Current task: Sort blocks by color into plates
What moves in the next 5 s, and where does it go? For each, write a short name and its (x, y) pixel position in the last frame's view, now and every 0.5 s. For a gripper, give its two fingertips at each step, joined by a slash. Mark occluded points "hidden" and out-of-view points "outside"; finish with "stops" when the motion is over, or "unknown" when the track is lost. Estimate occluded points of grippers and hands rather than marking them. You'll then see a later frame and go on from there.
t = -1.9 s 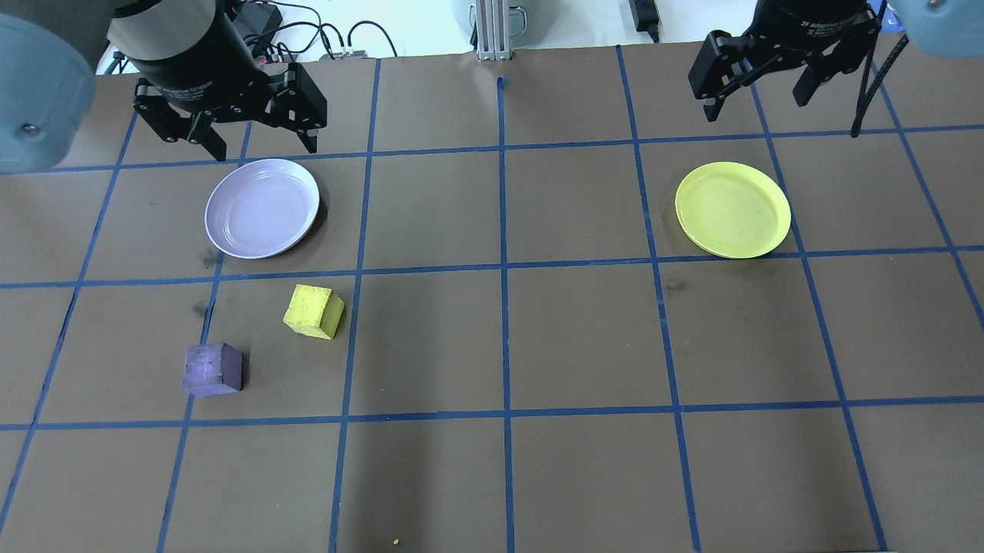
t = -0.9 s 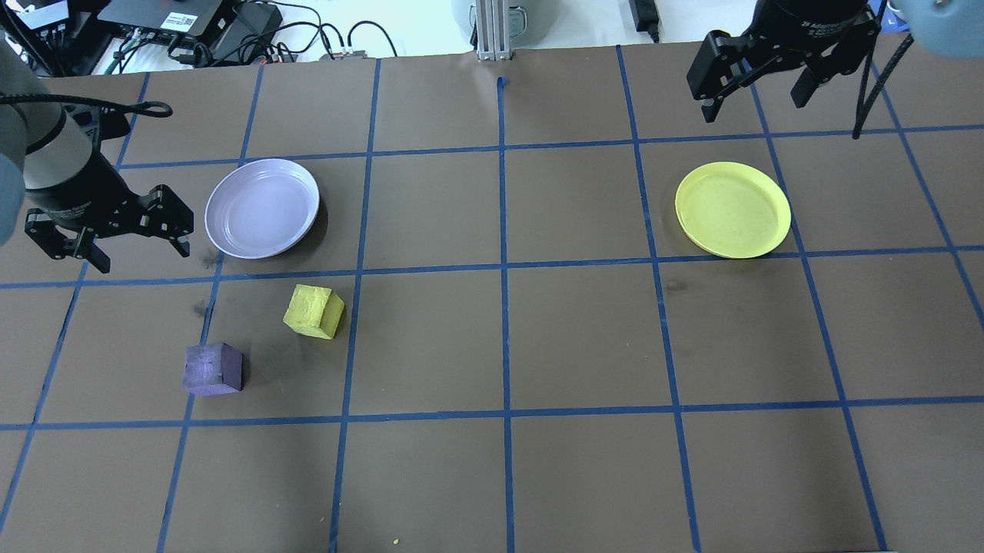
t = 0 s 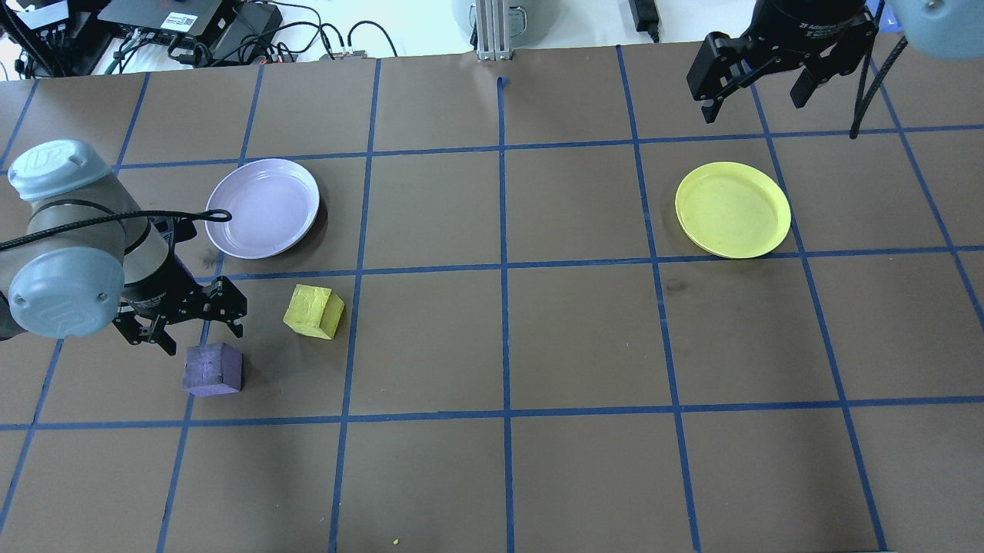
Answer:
purple block: (214, 369) (214, 369) (202, 371) (204, 375) (207, 376) (208, 375) (209, 375) (201, 362) (194, 303) (198, 216) (224, 197)
robot's left gripper: (173, 349)/(236, 333) (181, 352)/(242, 337) (175, 363)/(235, 353) (155, 370)/(216, 361) (156, 370)/(217, 360) (171, 372)/(228, 359) (202, 378)/(221, 373) (204, 373)/(204, 373) (171, 309)/(171, 309) (201, 215)/(201, 215) (226, 199)/(226, 199)

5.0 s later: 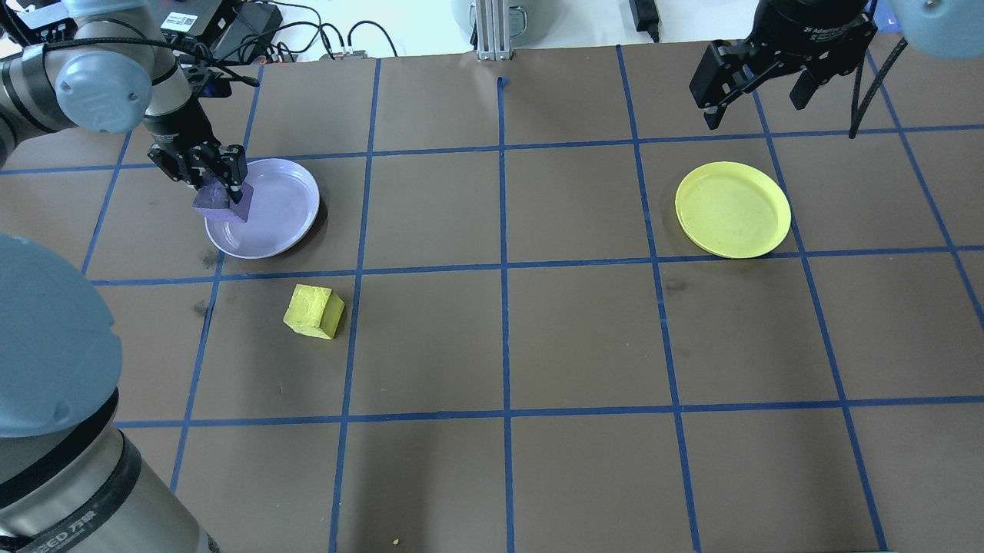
purple block: (223, 197) (237, 195) (256, 191) (266, 188) (268, 187) hidden (268, 187) (268, 187) (268, 187) (268, 187) hidden
yellow block: (314, 312) (314, 312) (314, 312) (314, 312) (314, 312) (314, 312) (314, 312) (314, 312) (313, 312) (323, 310) (382, 305)
robot's left gripper: (225, 199)/(225, 199) (225, 200)/(252, 202) (224, 182)/(269, 186) (216, 172)/(267, 176) (255, 201)/(311, 206) (280, 252)/(334, 266) (273, 277)/(326, 289) (273, 302)/(326, 310) (305, 312)/(312, 313) (311, 309)/(311, 309) (377, 308)/(377, 308)

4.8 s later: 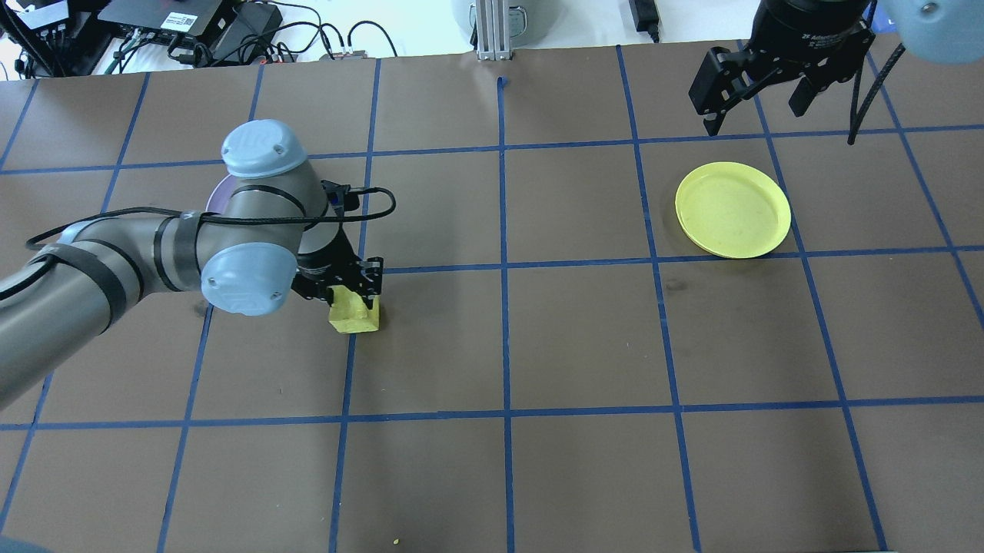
yellow block: (354, 307) (446, 300) (515, 307) (554, 311) (564, 309) stops
robot's left gripper: (347, 308)/(351, 307) (446, 299)/(446, 299) (515, 304)/(515, 304) (532, 317)/(587, 306) (535, 312)/(594, 303) (504, 275)/(566, 268) (367, 232)/(436, 229) (253, 213)/(335, 213) (198, 180)/(287, 176) (146, 101)/(243, 95) (139, 67)/(235, 55)
robot's right gripper: (712, 128)/(793, 111) (711, 143)/(790, 126) (718, 144)/(795, 120) (718, 144)/(793, 119) (720, 146)/(794, 120) (721, 156)/(795, 131) (700, 172)/(779, 160) (644, 212)/(717, 205) (575, 258)/(642, 251) (537, 284)/(598, 275) (542, 299)/(600, 289)

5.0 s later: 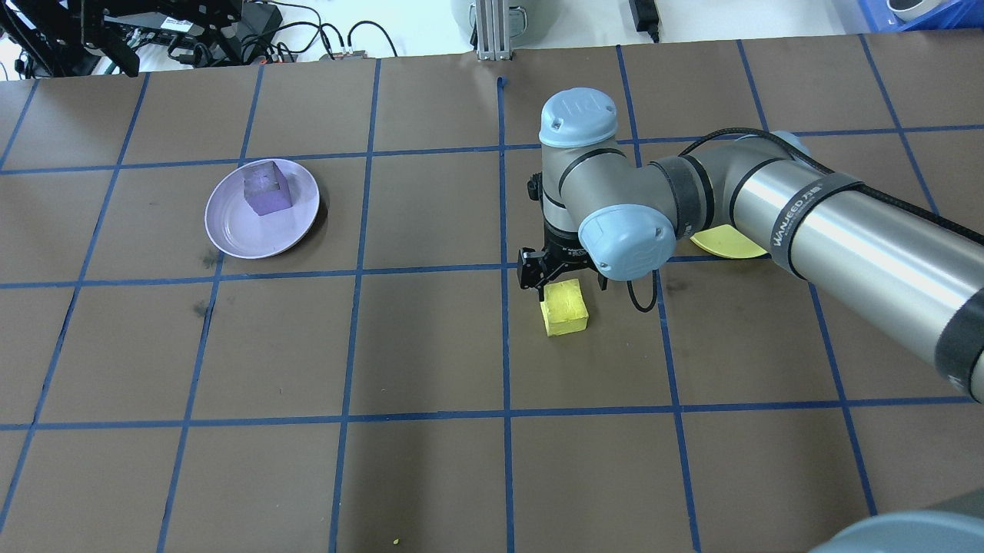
yellow block: (564, 307) (564, 307) (567, 309) (559, 295) (597, 219) (695, 170) (725, 180) (719, 191) stops
robot's left gripper: (139, 69)/(235, 56) (136, 32)/(233, 19) (135, 17)/(232, 5) (138, 28)/(235, 16) (139, 41)/(236, 29) (138, 43)/(236, 31) (140, 51)/(237, 39) stops
robot's right gripper: (542, 298)/(600, 288) (541, 305)/(597, 296) (569, 312)/(569, 312) (557, 302)/(557, 302) (592, 224)/(592, 224) (698, 171)/(698, 171) (722, 188)/(735, 186) (704, 189)/(759, 183) (723, 163)/(784, 154) (726, 152)/(799, 152) (724, 180)/(809, 181)

